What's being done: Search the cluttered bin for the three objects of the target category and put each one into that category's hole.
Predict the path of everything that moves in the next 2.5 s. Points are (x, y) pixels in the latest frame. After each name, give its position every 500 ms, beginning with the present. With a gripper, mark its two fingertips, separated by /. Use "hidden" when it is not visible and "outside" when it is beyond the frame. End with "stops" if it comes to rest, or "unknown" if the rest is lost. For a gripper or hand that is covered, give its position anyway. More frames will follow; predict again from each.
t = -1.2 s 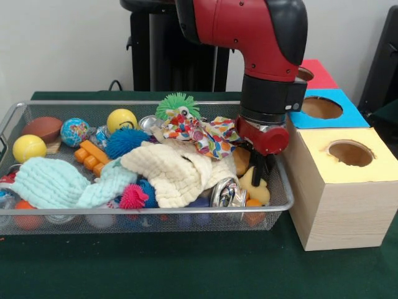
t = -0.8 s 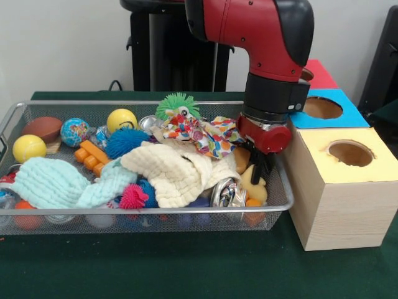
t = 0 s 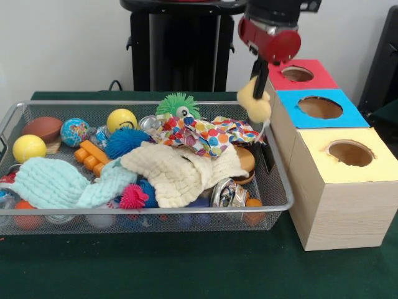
yellow plush toy: (255, 101) (269, 64) (310, 62) (348, 66) (339, 55) (320, 24)
gripper: (251, 98)/(251, 98) (264, 54)/(263, 53) (310, 43)/(309, 43) (344, 64)/(344, 63) (334, 54)/(334, 54) (313, 5)/(313, 5)

